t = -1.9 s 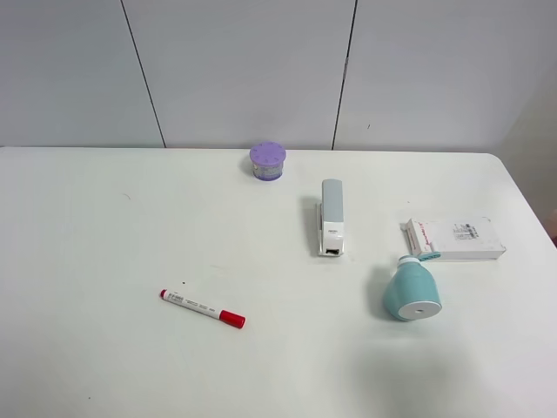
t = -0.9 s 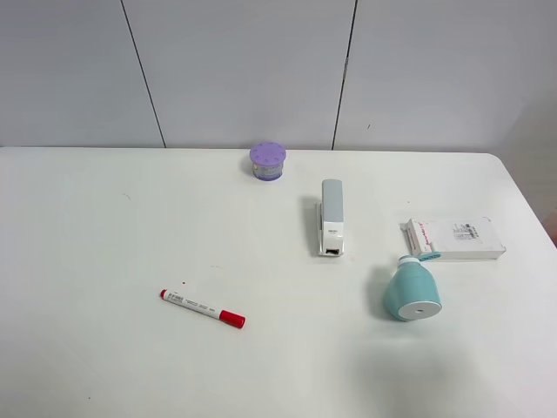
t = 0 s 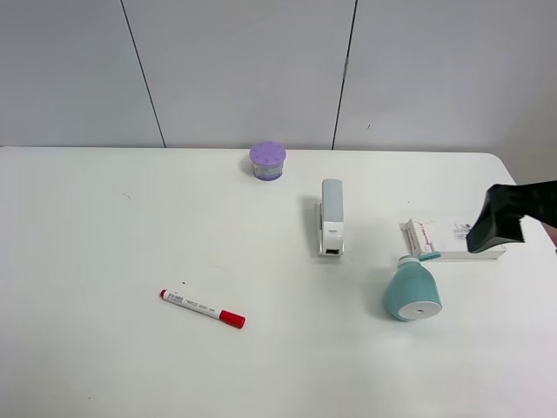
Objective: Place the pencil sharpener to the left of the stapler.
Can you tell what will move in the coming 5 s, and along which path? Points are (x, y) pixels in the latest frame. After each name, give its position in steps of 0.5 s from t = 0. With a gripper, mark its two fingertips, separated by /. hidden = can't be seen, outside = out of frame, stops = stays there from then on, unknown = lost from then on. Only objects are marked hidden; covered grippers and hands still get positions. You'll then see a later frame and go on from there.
teal pencil sharpener: (413, 290) (413, 290) (413, 290) (413, 290) (413, 290) (413, 290) (416, 296) (442, 279) (394, 223) (288, 173) (284, 186)
black robot gripper: (470, 252)/(555, 264) (426, 258)/(510, 268) (396, 266)/(474, 272) (391, 292)/(465, 294) (382, 292)/(449, 294) (379, 295)/(442, 297) (388, 303)/(442, 301) (411, 291)/(474, 277) (365, 237)/(425, 216) (263, 187)/(313, 165) (262, 201)/(306, 179)

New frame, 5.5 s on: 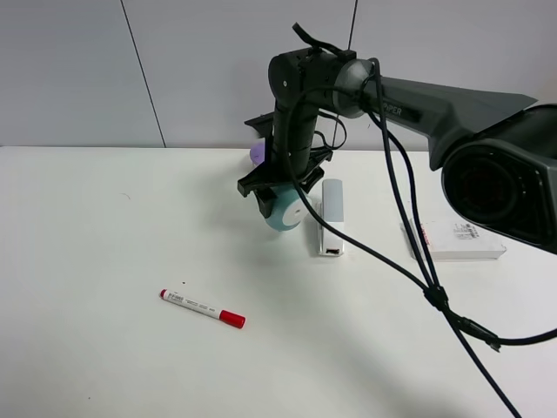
teal pencil sharpener: (285, 203) (286, 208) (288, 213) (289, 218) stops
black robot gripper: (265, 218)/(304, 197) (267, 222)/(306, 201) (269, 227)/(307, 206) (270, 233)/(309, 210) (270, 235)/(309, 212) (266, 235)/(309, 211) (242, 176)/(293, 154) (218, 90)/(282, 79) (293, 127)/(353, 104) outside outside

